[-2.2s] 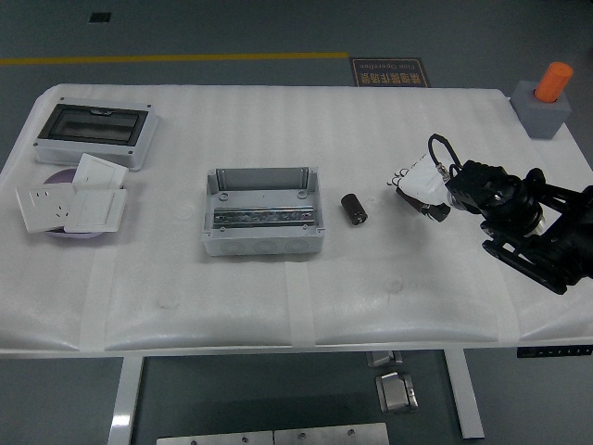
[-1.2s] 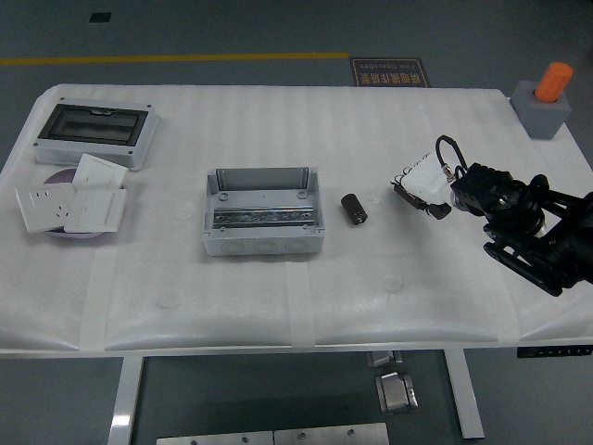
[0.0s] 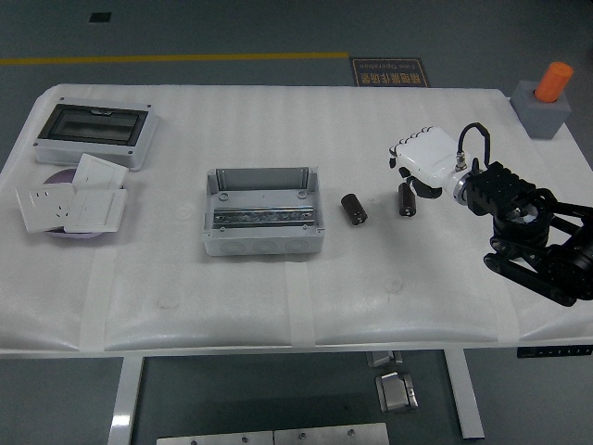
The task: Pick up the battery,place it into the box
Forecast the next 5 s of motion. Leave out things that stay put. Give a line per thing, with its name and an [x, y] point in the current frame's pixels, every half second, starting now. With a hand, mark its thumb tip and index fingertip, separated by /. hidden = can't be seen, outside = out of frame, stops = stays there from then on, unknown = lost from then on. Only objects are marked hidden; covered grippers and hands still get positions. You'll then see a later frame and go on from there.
dark cylindrical battery: [407, 199] [407, 199] [407, 199] [407, 199] [407, 199] [407, 199] [407, 199] [407, 199] [409, 197] [406, 195] [385, 172]
left robot hand: [408, 180]/[402, 174] [419, 190]/[404, 166] [417, 211]/[404, 163] [408, 222]/[401, 163] [401, 220]/[399, 167] [397, 223]/[400, 179] [396, 224]/[399, 183] [396, 222]/[399, 186] [398, 216]/[399, 189] [396, 213]/[397, 187] [372, 191]/[374, 162]

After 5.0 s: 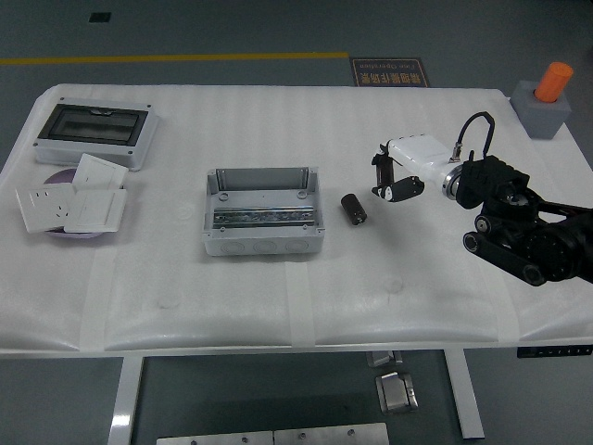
dark cylindrical battery: [385, 172] [288, 158] [286, 193] [283, 218] [279, 223] stops
left robot hand: [372, 191]/[374, 162] [274, 175]/[279, 144] [274, 207]/[277, 171] [283, 222]/[279, 158] [317, 215]/[314, 148] [353, 226]/[338, 164] [354, 221]/[339, 172] [353, 218]/[339, 172] [354, 217]/[339, 173] [358, 226]/[344, 187] [359, 228]/[347, 191]

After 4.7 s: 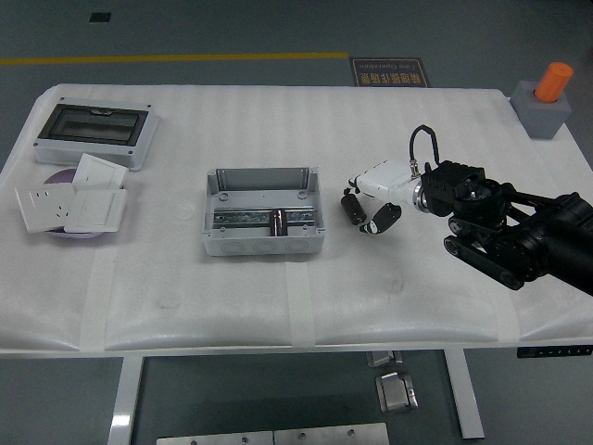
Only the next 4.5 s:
dark cylindrical battery: [354, 209] [354, 209] [355, 208] [335, 194] [303, 189] [292, 201] [301, 210] [296, 208] [297, 209] [305, 210]
left robot hand: [359, 229]/[346, 192] [359, 228]/[347, 191] [362, 222]/[351, 192] [343, 207]/[332, 177] [313, 204]/[299, 170] [294, 216]/[282, 169] [306, 213]/[303, 147] [367, 177]/[390, 115] [458, 123]/[495, 82] [521, 82]/[550, 52]
right robot hand: outside outside outside outside outside outside outside outside [524, 276]/[546, 285] [550, 261]/[578, 276]

